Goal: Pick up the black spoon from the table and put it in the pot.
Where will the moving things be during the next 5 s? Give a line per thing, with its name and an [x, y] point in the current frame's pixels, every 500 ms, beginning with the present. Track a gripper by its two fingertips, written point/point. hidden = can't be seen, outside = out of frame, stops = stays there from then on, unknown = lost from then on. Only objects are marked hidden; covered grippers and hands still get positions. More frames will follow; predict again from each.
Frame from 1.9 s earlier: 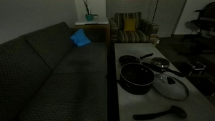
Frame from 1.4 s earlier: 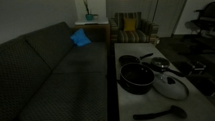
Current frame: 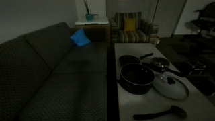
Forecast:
gripper: outside outside outside outside outside outside [201, 32]/outside [192, 36]/outside [171, 51]/[185, 64] [167, 56]/[180, 68] [160, 60]/[169, 73]

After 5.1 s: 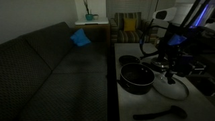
gripper: [158, 61]/[167, 75] [145, 74]/[151, 87] [143, 76]/[148, 89] [142, 90]/[148, 106] [140, 102]/[146, 119] [139, 103]/[145, 120] [143, 109]/outside [141, 111]/outside [138, 112]/outside [139, 106]/outside [139, 104]/[138, 120]

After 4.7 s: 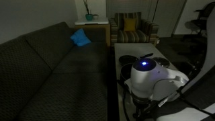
black spoon: [161, 113] [161, 113] [161, 113] [161, 113] [163, 112] [168, 111] [170, 104] [171, 94] [165, 74] [153, 71] [138, 79]
gripper: [139, 104]/[139, 120] [139, 106]/[138, 120] [138, 115]/[138, 120] [138, 118]/[138, 120] [141, 117]/[141, 119] [147, 116]/[148, 118] [150, 111]/[151, 113] [152, 101]/[152, 103] [148, 82]/[149, 83] [132, 67]/[133, 69] [123, 72]/[124, 74]

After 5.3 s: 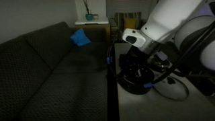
black spoon: [134, 81] [134, 83] [133, 82] [132, 80] [129, 77] [128, 76] [132, 78] stops
gripper: [120, 75]/[121, 77] [119, 77]/[120, 78] [118, 83]/[119, 85] [120, 81]/[121, 83] [113, 76]/[114, 77] [116, 76]/[117, 77] [121, 78]/[121, 80] [118, 79]/[122, 86] [117, 73]/[123, 83] [119, 67]/[124, 77] [119, 67]/[123, 77]

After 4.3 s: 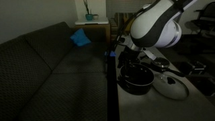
black spoon: [133, 78] [133, 78] [133, 78] [133, 78] [133, 78] [133, 78] [133, 77] [133, 76] [132, 74] [131, 74] [130, 70]
gripper: [119, 68]/[124, 78] [119, 67]/[123, 77] [119, 67]/[123, 77] [119, 67]/[123, 77] [119, 67]/[124, 78] [120, 69]/[124, 79] [120, 71]/[124, 81] [120, 74]/[122, 79] [120, 75]/[120, 77] [119, 75]/[119, 76] [117, 71]/[117, 73]

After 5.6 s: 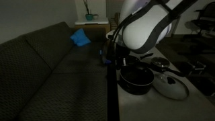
black spoon: [132, 67] [145, 71] [157, 82] [162, 95] [157, 101] [152, 105] [151, 106] [151, 104] [148, 102] stops
gripper: [117, 68]/[118, 69] [128, 72]/[128, 73] [137, 83]/[137, 85] [140, 96]/[141, 98] [135, 104]/[136, 106] [131, 108]/[132, 110] [134, 110]/[135, 112] [135, 109]/[136, 111] [133, 102]/[136, 109] [128, 93]/[134, 105] [125, 83]/[131, 95]

